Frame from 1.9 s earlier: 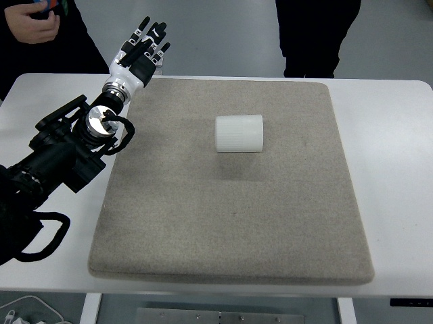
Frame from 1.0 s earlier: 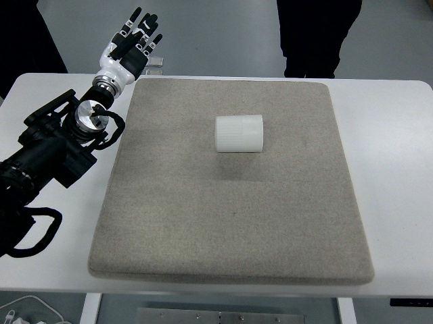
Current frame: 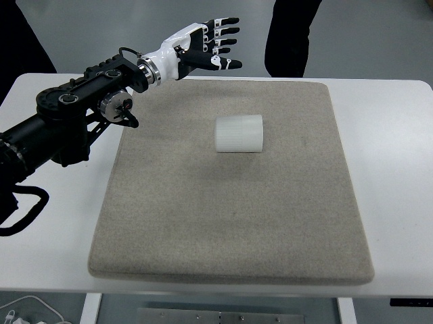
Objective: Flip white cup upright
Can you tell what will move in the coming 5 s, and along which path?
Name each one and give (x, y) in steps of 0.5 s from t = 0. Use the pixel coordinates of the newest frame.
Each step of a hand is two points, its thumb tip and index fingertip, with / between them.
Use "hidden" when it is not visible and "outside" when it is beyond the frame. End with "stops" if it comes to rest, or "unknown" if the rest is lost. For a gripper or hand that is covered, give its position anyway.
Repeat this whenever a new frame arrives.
white cup: (239, 134) (239, 134) (239, 134) (239, 134) (239, 134) (239, 134) (237, 136) (233, 127) (235, 97) (232, 80) (222, 79)
black and white robot hand: (242, 65)/(239, 20) (238, 97)/(248, 53) (235, 130)/(258, 86) (238, 140)/(264, 97) (240, 146)/(266, 105) (244, 150)/(269, 110) (244, 153)/(267, 119) (242, 145)/(262, 112) (247, 106)/(257, 73) (242, 82)/(245, 49) (226, 81)/(229, 44)

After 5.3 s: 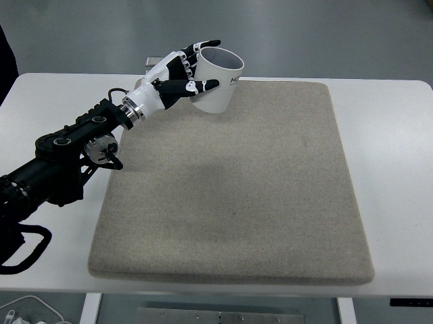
white cup: (217, 80) (197, 98) (197, 106) (198, 115) (198, 121) (196, 121) stops
black and white robot hand: (219, 83)/(221, 42) (199, 103)/(201, 63) (201, 111)/(201, 72) (202, 119)/(202, 81) (202, 122)/(201, 84) (197, 109)/(194, 66) (191, 96)/(187, 48) (181, 56)/(170, 10) (176, 48)/(160, 15) (171, 39)/(150, 21) (167, 36)/(147, 24)

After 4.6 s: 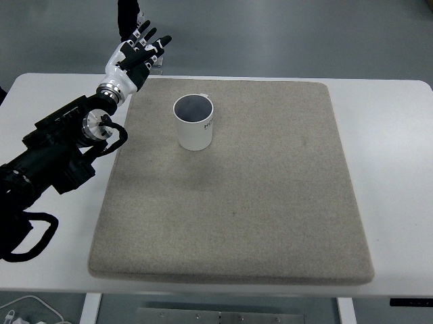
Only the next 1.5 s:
black and white robot hand: (170, 38)/(149, 22) (167, 35)/(147, 24) (163, 33)/(144, 27) (161, 31)/(143, 28)

